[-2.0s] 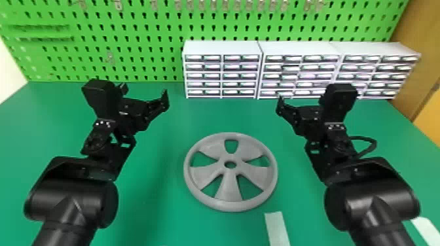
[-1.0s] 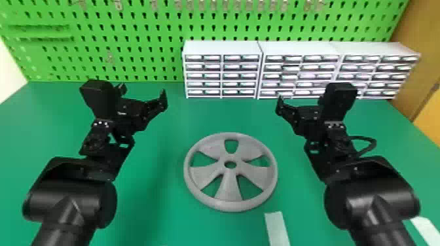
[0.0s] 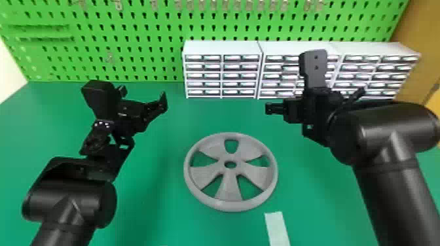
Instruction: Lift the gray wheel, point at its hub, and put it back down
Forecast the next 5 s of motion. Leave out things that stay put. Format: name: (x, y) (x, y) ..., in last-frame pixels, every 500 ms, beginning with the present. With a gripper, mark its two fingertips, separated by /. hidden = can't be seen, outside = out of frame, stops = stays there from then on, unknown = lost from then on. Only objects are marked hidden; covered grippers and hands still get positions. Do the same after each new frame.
gray spoked wheel: (230, 170) (230, 170) (230, 170) (230, 170) (230, 170) (230, 170) (230, 170) (234, 170) (236, 169) (236, 166) (236, 151)
robot's right gripper: (270, 103)/(305, 99) (265, 119)/(298, 114) (262, 140)/(294, 135) (262, 151)/(293, 146) (262, 155)/(291, 151) (262, 160)/(292, 156) (264, 163)/(293, 159) (269, 163)/(286, 161) (273, 160)/(278, 159) (273, 158)/(278, 157) (272, 145)/(277, 144)

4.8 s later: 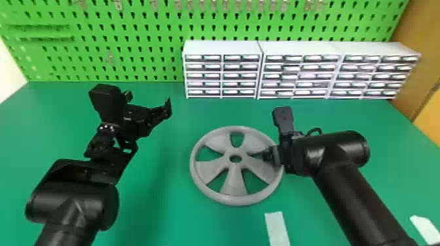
gray spoked wheel: (236, 164) (237, 132) (239, 95) (243, 58) (241, 42) (242, 38) (246, 38) (246, 38) (244, 37) (236, 41) (227, 45)
robot's left gripper: (135, 92)/(170, 98) (134, 93)/(169, 99) (134, 95)/(170, 101) (137, 96)/(172, 103) (143, 100)/(176, 108) (143, 102)/(174, 111) (155, 100)/(168, 104) (169, 103)/(169, 103) (175, 99)/(176, 99) (202, 83)/(203, 83) (219, 67)/(220, 67)
robot's right gripper: (273, 153)/(277, 153) (272, 127)/(277, 127) (284, 79)/(290, 79) (295, 40)/(302, 39) (294, 18)/(301, 17) (297, 17)/(305, 16) (303, 17)/(311, 16) (303, 15)/(311, 14) (302, 14)/(310, 13) (291, 16)/(298, 15) (282, 19)/(289, 17)

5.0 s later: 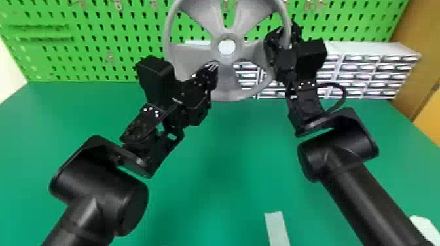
gray spoked wheel: (227, 45) (220, 49) (217, 51) (214, 52) (212, 54) (212, 54) (212, 54) (212, 54) (212, 54) (213, 53) (222, 53)
robot's left gripper: (219, 67)/(220, 67) (223, 59)/(223, 60) (221, 57)/(221, 57) (217, 60)/(217, 60) (215, 59)/(215, 59) (214, 59)/(215, 59) (214, 59)/(215, 59) (215, 59)/(215, 59) (215, 59)/(215, 59) (220, 61)/(220, 61) (179, 51)/(180, 51)
robot's right gripper: (282, 19)/(289, 17) (273, 24)/(281, 23) (269, 27)/(276, 25) (266, 28)/(274, 27) (266, 29)/(273, 28) (266, 30)/(273, 28) (266, 29)/(273, 28) (266, 29)/(273, 28) (265, 29)/(273, 28) (267, 28)/(275, 26) (280, 30)/(287, 29)

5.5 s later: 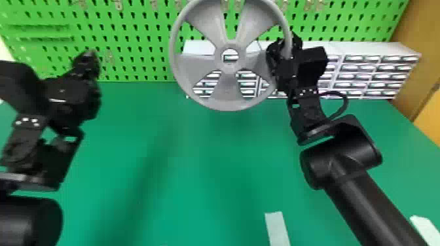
gray spoked wheel: (230, 53) (225, 56) (223, 76) (221, 108) (218, 139) (218, 158) (219, 171) (221, 176) stops
robot's left gripper: (96, 50)/(97, 50) (70, 53)/(71, 53) (76, 58)/(77, 58) (80, 60)/(80, 60) (82, 64)/(83, 64) (85, 65)/(86, 66) (88, 66)/(89, 66) (90, 67)/(91, 67) stops
robot's right gripper: (283, 31)/(290, 30) (278, 31)/(286, 30) (269, 56)/(275, 54) (261, 90)/(266, 89) (254, 124)/(258, 122) (251, 149)/(255, 147) (253, 158)/(257, 157) (255, 162)/(259, 161) (255, 163)/(259, 162) (254, 162)/(263, 160) (254, 156)/(271, 153)

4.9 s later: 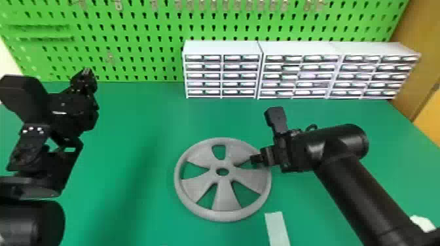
robot's left gripper: (93, 69)/(93, 69) (101, 70)/(102, 70) (120, 76)/(121, 76) (131, 78)/(132, 78) (137, 72)/(152, 74) (130, 67)/(167, 73) (128, 66)/(167, 72) (128, 67)/(167, 72) (126, 58)/(165, 63) outside outside
robot's right gripper: (252, 159)/(270, 155) (263, 135)/(281, 134) (280, 100)/(300, 100) (292, 79)/(315, 80) (292, 76)/(319, 77) (285, 79)/(316, 79) (286, 81)/(326, 80) (282, 85)/(320, 85) (284, 75)/(323, 76) (300, 7)/(345, 7) outside

